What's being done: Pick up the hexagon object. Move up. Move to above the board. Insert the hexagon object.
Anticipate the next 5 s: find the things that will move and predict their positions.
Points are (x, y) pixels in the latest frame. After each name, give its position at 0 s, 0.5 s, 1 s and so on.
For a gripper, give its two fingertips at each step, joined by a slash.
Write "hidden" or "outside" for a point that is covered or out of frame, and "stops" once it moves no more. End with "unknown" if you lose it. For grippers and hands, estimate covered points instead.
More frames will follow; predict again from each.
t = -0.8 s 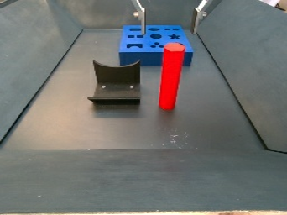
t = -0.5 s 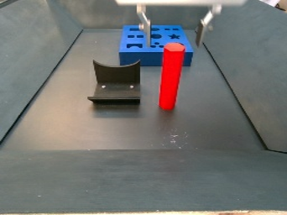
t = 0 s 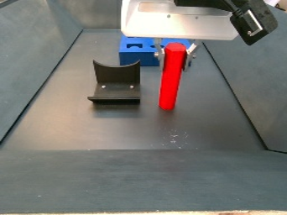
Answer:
red hexagonal peg: (171, 76) (171, 75) (170, 73) (169, 66) (173, 47) (175, 33) (178, 18) (174, 8) (169, 0) hidden hidden
gripper: (164, 69)/(181, 69) (163, 68)/(181, 69) (160, 65)/(178, 66) (161, 59)/(179, 60) (164, 38)/(183, 39) (170, 4)/(192, 7) outside outside outside outside outside

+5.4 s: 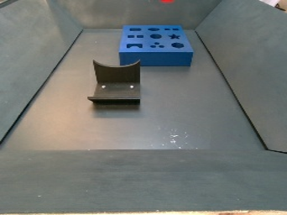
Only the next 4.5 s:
red hexagonal peg: (167, 1) (167, 13) (175, 17) (180, 21) (183, 22) (182, 22) (180, 23) (181, 25) (181, 28) (181, 31)
gripper: outside outside (165, 2)/(177, 1) (176, 6)/(187, 5) (176, 11)/(187, 10) (179, 10)/(190, 9) (175, 13)/(186, 12) (176, 19)/(187, 17) (173, 24)/(185, 23) (177, 30)/(189, 29)

